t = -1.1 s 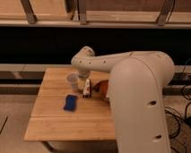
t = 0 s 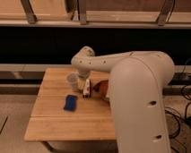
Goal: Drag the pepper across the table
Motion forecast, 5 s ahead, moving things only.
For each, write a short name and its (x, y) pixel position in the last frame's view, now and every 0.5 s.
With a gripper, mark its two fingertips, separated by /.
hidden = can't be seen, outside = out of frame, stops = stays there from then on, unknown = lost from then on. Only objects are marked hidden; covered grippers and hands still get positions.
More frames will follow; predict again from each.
robot's right gripper: (80, 88)/(85, 72) (80, 88)/(85, 72) (82, 86)/(87, 70) (87, 86)/(92, 70) (88, 88)/(93, 73) (89, 91)/(92, 77) (92, 91)/(95, 78) (93, 93)/(95, 80) (94, 93)/(96, 84) (94, 87)/(94, 85) (91, 86)/(91, 85)

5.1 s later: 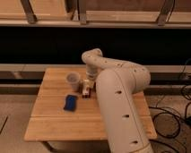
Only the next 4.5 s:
red pepper: (97, 86) (95, 86) (87, 86) (83, 86) (82, 86) (84, 89) (86, 95) (86, 101) (85, 106) (84, 111)
clear plastic cup: (74, 82) (74, 82) (71, 82) (67, 82) stops
small white and brown carton: (86, 89) (84, 89) (80, 89) (79, 89) (79, 89) (79, 90) (79, 90) hidden hidden (79, 90)
robot's right gripper: (90, 86)/(90, 85) (88, 89)/(88, 88) (81, 87)/(81, 86) (73, 88)/(73, 88) (73, 89)/(73, 88) (74, 93)/(74, 93) (77, 97)/(77, 96) (75, 108)/(76, 107) (74, 114)/(74, 114) (73, 120)/(73, 119)

